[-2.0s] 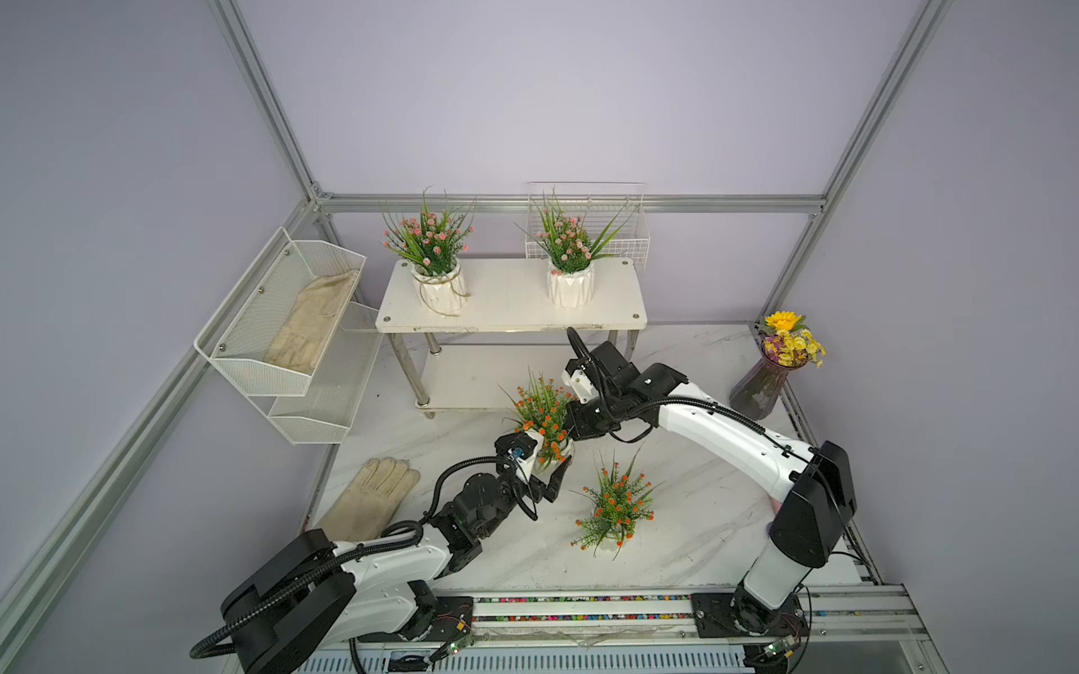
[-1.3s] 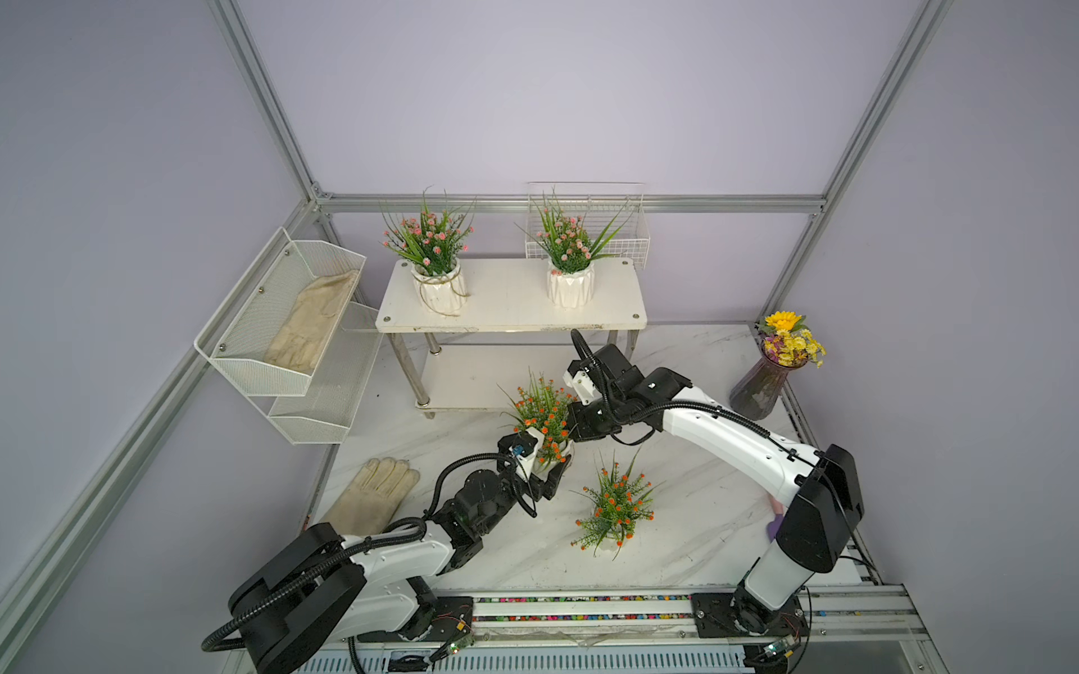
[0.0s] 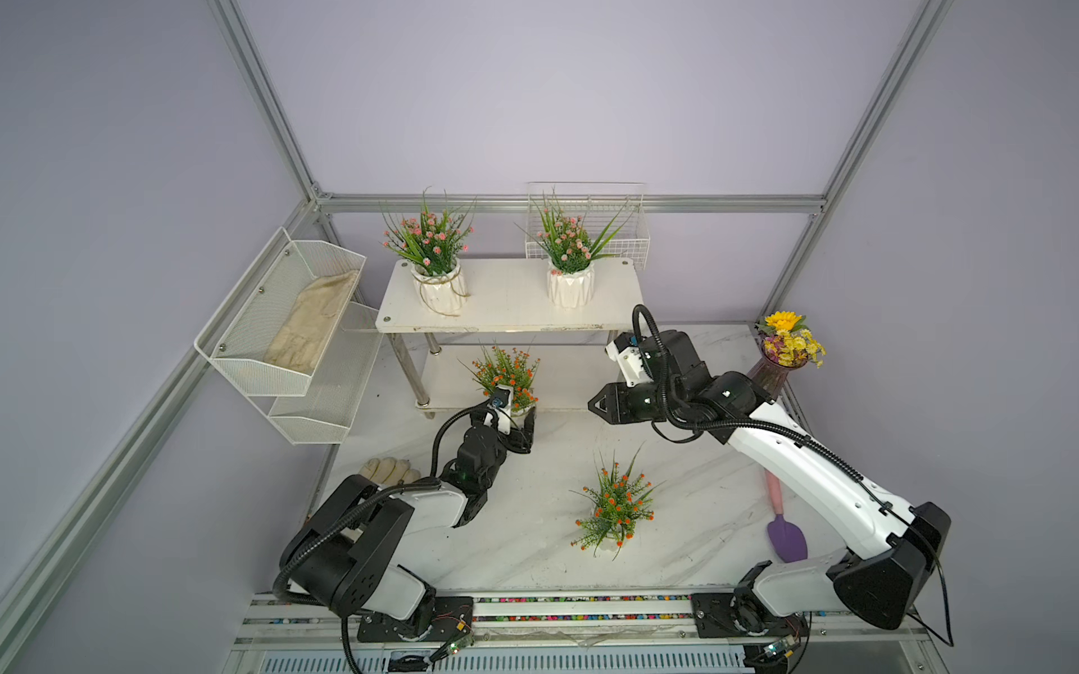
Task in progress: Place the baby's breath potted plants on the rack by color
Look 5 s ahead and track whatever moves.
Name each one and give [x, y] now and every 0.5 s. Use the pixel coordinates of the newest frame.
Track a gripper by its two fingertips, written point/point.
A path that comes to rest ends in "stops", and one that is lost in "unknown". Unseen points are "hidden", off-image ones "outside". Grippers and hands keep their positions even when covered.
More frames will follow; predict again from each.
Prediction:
orange flower potted plant: [509, 386] [485, 367] [470, 359] stops
robot's left gripper: [495, 399]/[532, 408] [473, 374]/[510, 378] [456, 364]/[491, 364] [460, 359]/[495, 359] [458, 359]/[496, 358] [458, 365]/[498, 364] [469, 386]/[513, 391] [496, 427]/[535, 443] [517, 452]/[552, 475] stops
robot's right gripper: [588, 406]/[599, 406] [601, 415]/[612, 414] [606, 416]/[617, 416] [606, 416]/[619, 415] [605, 416]/[619, 416] [605, 416]/[619, 416] [632, 424]/[649, 425] [660, 470]/[674, 471] [639, 504]/[648, 506] [621, 506]/[631, 508] [618, 509]/[624, 510]

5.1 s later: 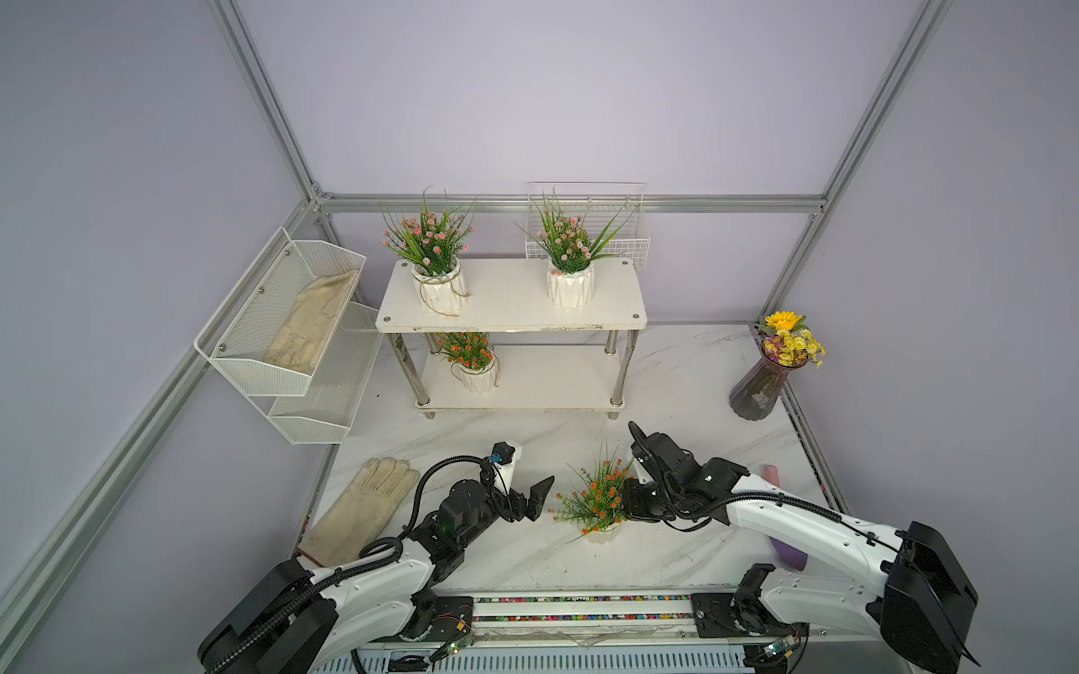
orange flower potted plant: [600, 507] [600, 502] [590, 473] [589, 462] [588, 453] [588, 453] [588, 453] [590, 453] [592, 453] [589, 458] [586, 462]
robot's left gripper: [517, 456]/[552, 479] [510, 452]/[546, 476] [509, 455]/[544, 480] [530, 476]/[561, 508] [554, 455]/[585, 489] [568, 441]/[598, 476] [578, 438]/[607, 474] [581, 441]/[606, 474] [583, 443]/[610, 480] stops
robot's right gripper: [618, 509]/[623, 509] [618, 503]/[622, 503] [607, 476]/[610, 476] [606, 452]/[609, 452] stops

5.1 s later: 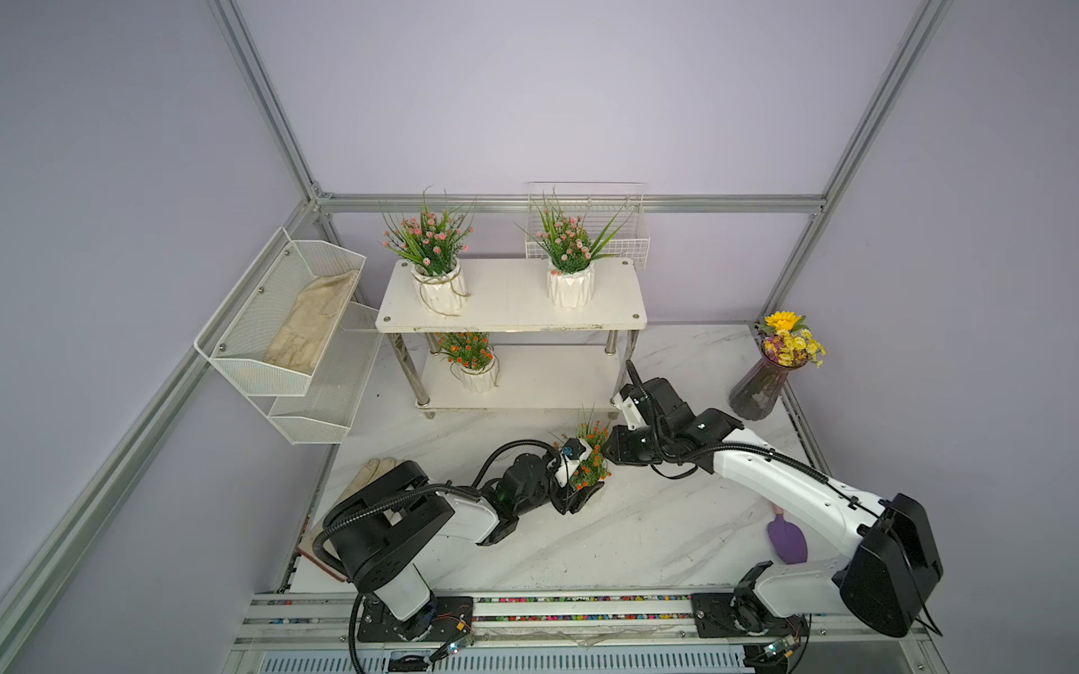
orange flower potted plant: [585, 463] [582, 455] [579, 441] [575, 409] [565, 384] [565, 363] stops
robot's left gripper: [580, 455]/[601, 482] [573, 450]/[596, 476] [561, 438]/[587, 461] [559, 406]/[588, 426] [547, 384]/[576, 401] [550, 359]/[579, 373] [554, 351]/[582, 363] [551, 349]/[585, 364] [546, 340]/[583, 356] [538, 382]/[576, 398] [515, 434]/[556, 447]
robot's right gripper: [601, 453]/[609, 453] [611, 439]/[621, 441] [616, 436]/[626, 438] [618, 438]/[628, 439] [620, 440]/[630, 442] [623, 444]/[632, 445] [625, 446]/[634, 448] [625, 447]/[635, 448] [625, 446]/[636, 448] [624, 445]/[636, 447] [610, 454]/[640, 459]

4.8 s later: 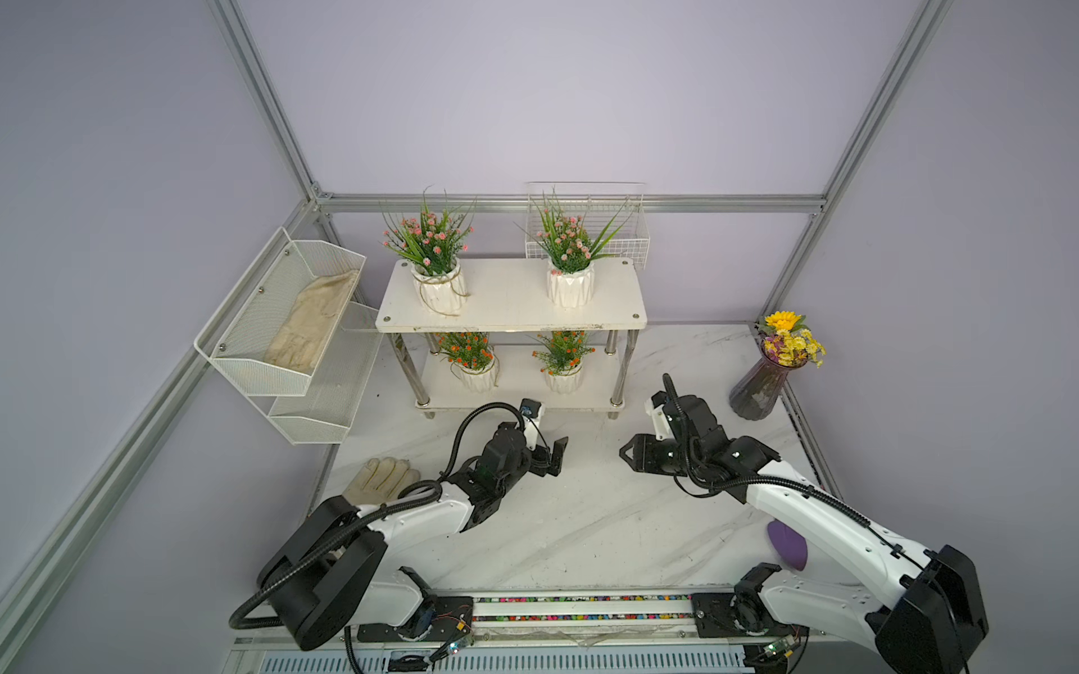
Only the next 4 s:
robot's left gripper: [527, 424]/[566, 439] [492, 434]/[536, 444] [423, 387]/[475, 385] [393, 417]/[438, 406] [394, 417]/[438, 408] [403, 421]/[446, 414] stops
robot's right gripper: [620, 452]/[637, 455] [617, 434]/[652, 440] [689, 385]/[732, 399] [704, 393]/[747, 406] [702, 394]/[743, 404] [681, 404]/[718, 407] stops

